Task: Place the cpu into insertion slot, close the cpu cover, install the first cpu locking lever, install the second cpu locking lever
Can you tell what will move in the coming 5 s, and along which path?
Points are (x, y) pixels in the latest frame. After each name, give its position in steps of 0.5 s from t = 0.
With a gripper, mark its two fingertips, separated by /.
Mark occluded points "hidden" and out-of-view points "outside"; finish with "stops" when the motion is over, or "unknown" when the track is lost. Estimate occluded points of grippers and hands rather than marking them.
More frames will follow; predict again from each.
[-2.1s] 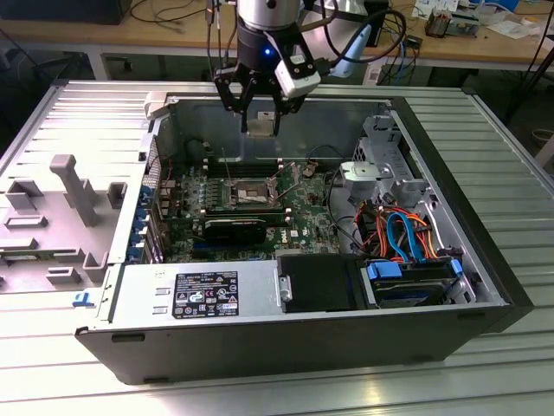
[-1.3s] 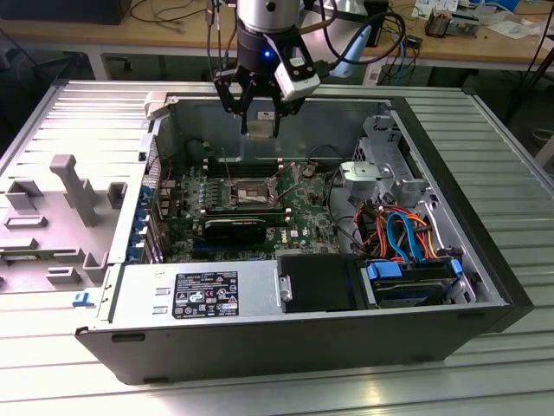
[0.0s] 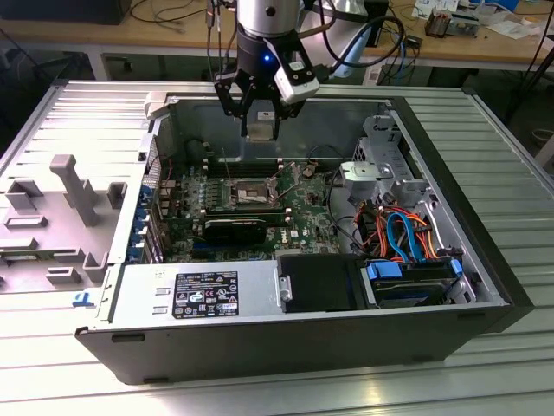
silver square CPU: (260, 133) (260, 133) (260, 134) (259, 136) (258, 138) (258, 140) (257, 142) (256, 145) (254, 148) (253, 151) (253, 154)
gripper: (273, 134)/(246, 133) (273, 135)/(246, 135) (273, 137)/(246, 136) (273, 138)/(246, 137) (272, 140)/(246, 139) (272, 141)/(246, 140) (270, 143)/(244, 142) (270, 147)/(243, 146) (267, 150)/(241, 149) (266, 153)/(240, 152) (266, 156)/(240, 155)

